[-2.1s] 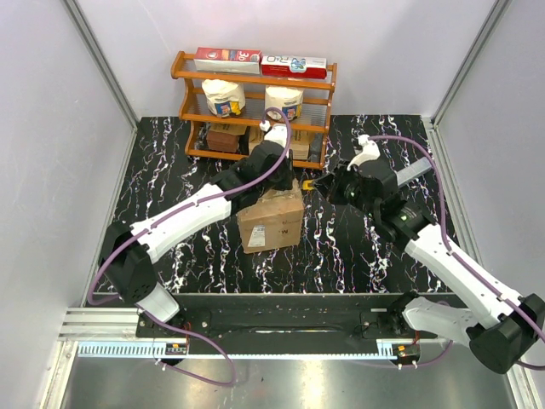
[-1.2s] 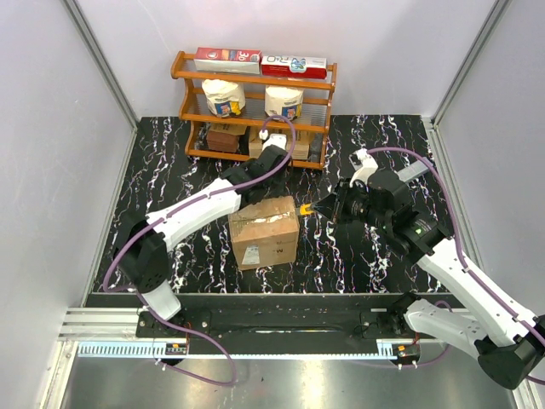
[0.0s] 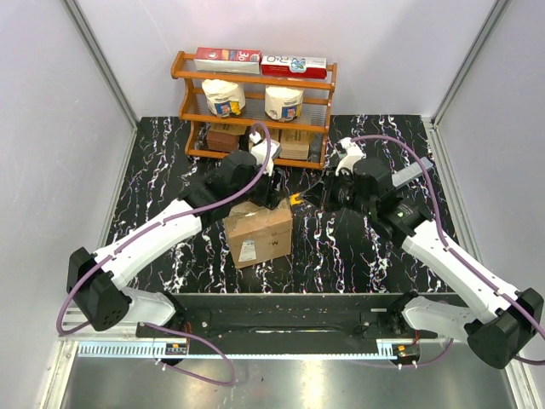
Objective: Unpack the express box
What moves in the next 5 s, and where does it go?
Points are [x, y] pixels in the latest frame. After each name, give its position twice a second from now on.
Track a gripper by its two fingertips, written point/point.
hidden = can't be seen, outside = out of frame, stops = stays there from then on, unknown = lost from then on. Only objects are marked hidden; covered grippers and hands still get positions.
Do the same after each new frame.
brown cardboard box: [258, 232] [259, 232] [261, 233] [265, 237] [268, 241] [265, 243] [261, 245] [260, 245] [262, 246] [258, 242] [249, 234]
yellow utility knife: [309, 196] [311, 197] [314, 202] [319, 205] [324, 207] [330, 214] [336, 220] [335, 212] [338, 202] [336, 204] [332, 211]
robot's left gripper: [270, 187]/[285, 195] [274, 189]/[284, 195] [280, 192]/[288, 196] [284, 194]/[291, 197] [288, 196]/[294, 199] [282, 195]/[289, 198] [268, 195]/[286, 203] [261, 191]/[275, 199] [270, 249]/[272, 251] [266, 243]/[268, 245] [248, 229]/[265, 240]
robot's right gripper: [303, 196]/[305, 196] [303, 199]/[305, 198] [307, 203]/[309, 203] [311, 206]/[313, 205] [317, 208]/[319, 208] [320, 220]/[322, 220] [332, 219]/[334, 219] [329, 213]/[331, 213] [336, 201]/[338, 201] [326, 202]/[332, 207] [337, 193]/[356, 207]

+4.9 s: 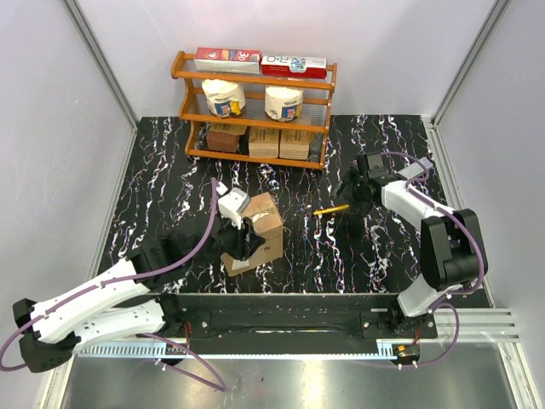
brown cardboard box: [250, 234] [246, 232] [243, 230] [241, 227] [244, 219] [247, 214] stops
robot's left gripper: [255, 232]/[264, 238] [248, 228]/[256, 234] [245, 262]/[245, 262] [220, 247]/[220, 247] [223, 227]/[223, 227] [214, 201]/[217, 200] [210, 200]/[229, 193] [228, 214]/[243, 209] stops
robot's right gripper: [331, 197]/[348, 211] [333, 176]/[348, 188] [261, 171]/[266, 173] [257, 197]/[262, 198] [267, 207]/[272, 207] [287, 195]/[300, 196] [277, 178]/[299, 174] [255, 192]/[277, 182] [247, 200]/[270, 187] [243, 201]/[267, 187] [248, 194]/[267, 183]

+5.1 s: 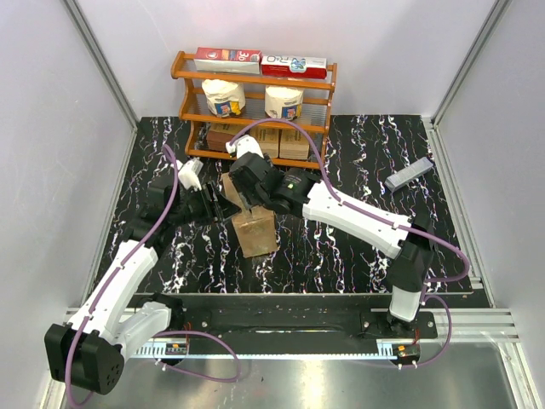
robot's left gripper: [227, 211]/[239, 209] [226, 209]/[239, 207] [225, 209]/[238, 207] [224, 207]/[239, 205] [225, 198]/[242, 196] [220, 189]/[237, 187] [221, 189]/[235, 187] [221, 190]/[235, 188] [220, 190]/[237, 188] [224, 193]/[243, 191] [224, 191]/[246, 190]
robot's right gripper: [249, 193]/[267, 183] [253, 189]/[260, 185] [269, 177]/[278, 174] [283, 183]/[296, 180] [276, 186]/[293, 182] [272, 172]/[291, 168] [265, 177]/[268, 175] [260, 189]/[273, 184] [261, 187]/[266, 185] [256, 187]/[265, 185] [260, 185]/[260, 185]

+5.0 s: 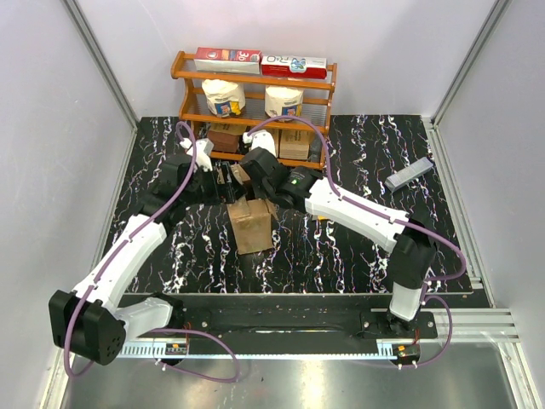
brown cardboard box: [251, 209] [250, 208] [248, 208] [244, 209] [241, 210] [246, 210] [253, 210] [260, 210] stops
robot's left gripper: [224, 191]/[246, 190] [224, 186]/[250, 186] [220, 187]/[244, 186] [209, 181]/[229, 179] [200, 188]/[215, 184] [201, 198]/[215, 193] [212, 195]/[221, 192] [215, 183]/[225, 181] [233, 183]/[246, 183] [223, 193]/[242, 191] [236, 193]/[248, 192]
robot's right gripper: [260, 185]/[260, 185] [262, 184]/[262, 184] [261, 184]/[261, 184] [259, 186]/[259, 186] [262, 185]/[262, 185] [263, 185]/[263, 185] [266, 185]/[266, 185] [279, 183]/[279, 183] stops

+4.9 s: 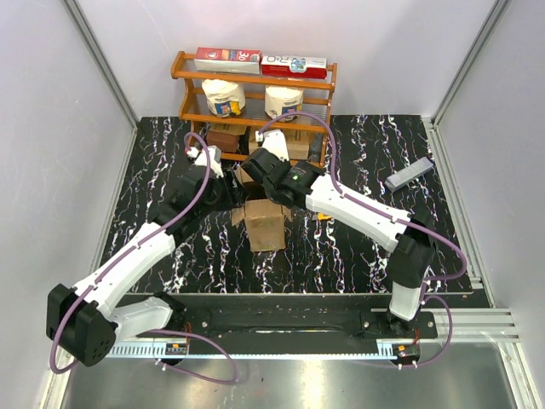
brown cardboard box: [262, 209] [263, 210] [264, 217] [265, 222] [265, 223] [265, 223] [267, 222] [266, 221] [262, 215] [272, 202] [272, 198]
robot's left gripper: [235, 194]/[248, 192] [241, 188]/[244, 188] [247, 192]/[249, 192] [250, 194]/[252, 194] [249, 194]/[251, 195] [250, 195]/[252, 196] [251, 195]/[253, 196] [250, 195]/[251, 196] [235, 176]/[258, 183] [221, 180]/[248, 177] [233, 193]/[261, 189]
robot's right gripper: [279, 184]/[279, 184] [275, 186]/[280, 185] [272, 181]/[272, 181] [264, 204]/[264, 204] [269, 190]/[272, 189] [271, 181]/[289, 173] [276, 181]/[294, 173] [282, 185]/[284, 184] [291, 187]/[291, 187] [306, 185]/[306, 185] [305, 184]/[305, 184]

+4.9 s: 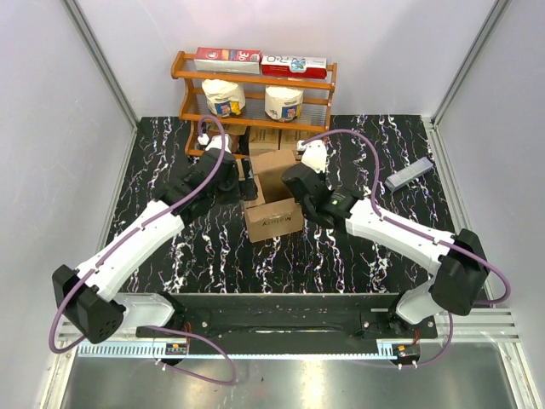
robot's left gripper: [227, 192]/[256, 189] [240, 196]/[268, 194] [233, 192]/[258, 190] [212, 194]/[236, 188] [212, 197]/[229, 192] [218, 196]/[230, 193] [227, 187]/[235, 186] [229, 188]/[243, 186] [234, 188]/[239, 187] [236, 185]/[242, 184] [238, 187]/[239, 187]

